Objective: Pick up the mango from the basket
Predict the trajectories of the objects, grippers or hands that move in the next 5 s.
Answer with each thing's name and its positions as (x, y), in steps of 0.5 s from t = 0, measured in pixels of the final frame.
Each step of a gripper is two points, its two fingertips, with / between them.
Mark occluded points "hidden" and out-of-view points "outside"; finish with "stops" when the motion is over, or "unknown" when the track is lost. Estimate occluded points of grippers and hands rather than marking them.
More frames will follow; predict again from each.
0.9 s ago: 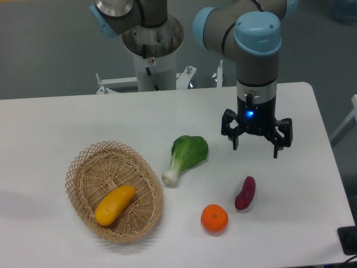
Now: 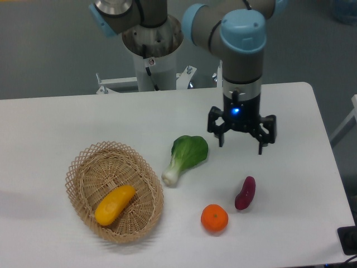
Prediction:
yellow mango: (115, 205) (115, 205) (115, 205) (115, 205) (115, 205) (115, 205) (115, 205) (115, 206) (114, 208) (143, 210) (170, 212)
gripper: (261, 151)/(225, 144) (196, 176)/(162, 168) (152, 196)/(122, 186) (134, 208)/(106, 195) (127, 208)/(100, 195) (128, 210)/(101, 197) (127, 210)/(104, 199) (123, 209)/(108, 202) (122, 210)/(108, 203) (150, 216)/(134, 210) (183, 212)/(164, 207)

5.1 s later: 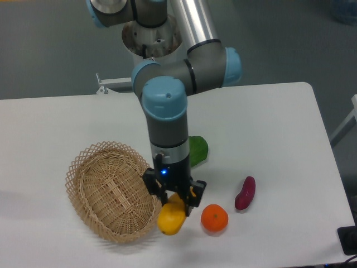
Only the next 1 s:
yellow mango: (176, 212) (219, 200) (254, 179)
gripper: (186, 214)/(167, 209) (230, 202)/(211, 196) (264, 182)/(245, 176)

